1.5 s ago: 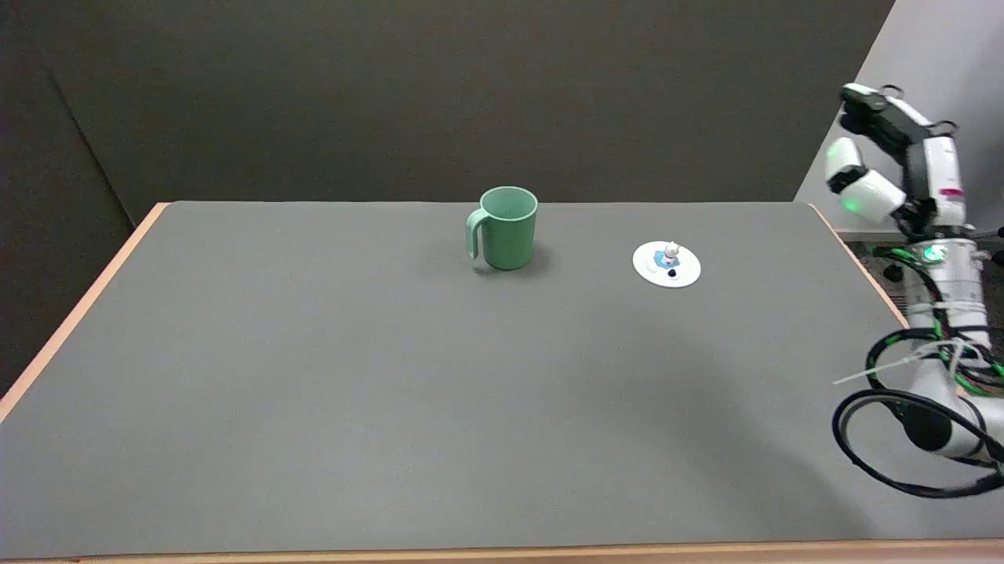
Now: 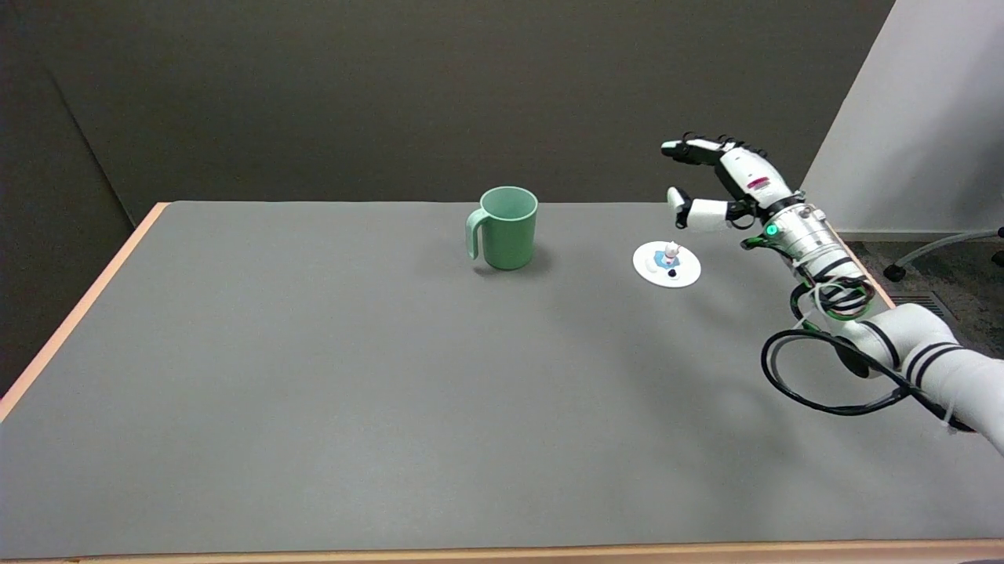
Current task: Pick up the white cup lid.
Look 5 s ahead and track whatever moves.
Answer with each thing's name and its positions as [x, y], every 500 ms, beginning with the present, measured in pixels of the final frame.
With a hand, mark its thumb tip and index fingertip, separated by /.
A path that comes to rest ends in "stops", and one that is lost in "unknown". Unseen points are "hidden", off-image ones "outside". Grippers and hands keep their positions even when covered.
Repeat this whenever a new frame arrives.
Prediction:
five-fingered robot hand: [673, 191]/[664, 149] [671, 212]/[660, 173] [670, 231]/[658, 195] [671, 241]/[660, 205] [671, 252]/[662, 216] [666, 259]/[657, 224] [668, 258]/[657, 229] [670, 257]/[660, 232] [670, 257]/[662, 235] [667, 260]/[667, 249] [667, 260]/[666, 251]

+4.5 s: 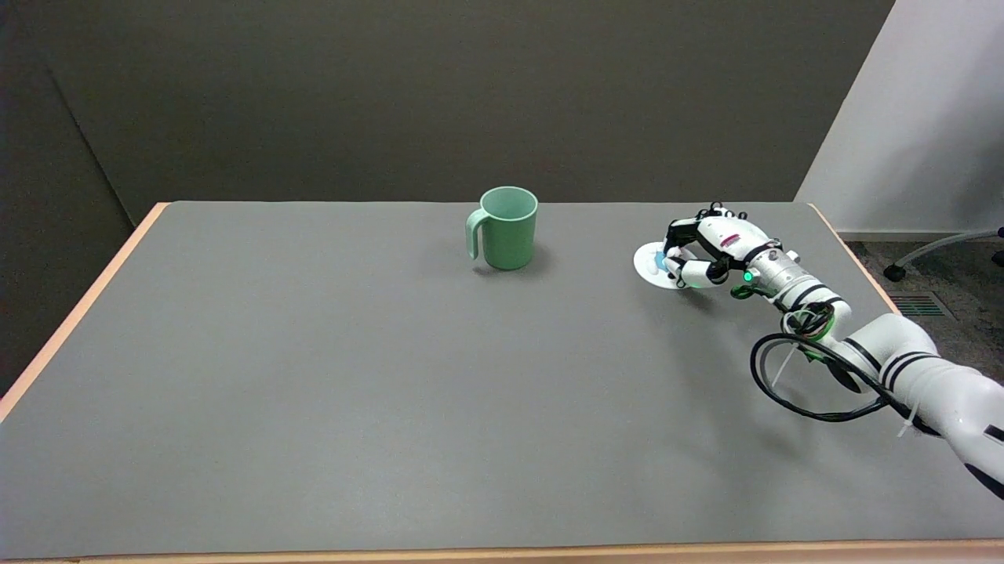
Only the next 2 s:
white cup lid with knob: [668, 265] [669, 265] [669, 263] [662, 254] [642, 237]
five-fingered robot hand: [667, 260]/[667, 249] [667, 260]/[666, 251] [669, 260]/[669, 252] [664, 251]/[666, 242] [646, 236]/[646, 226]

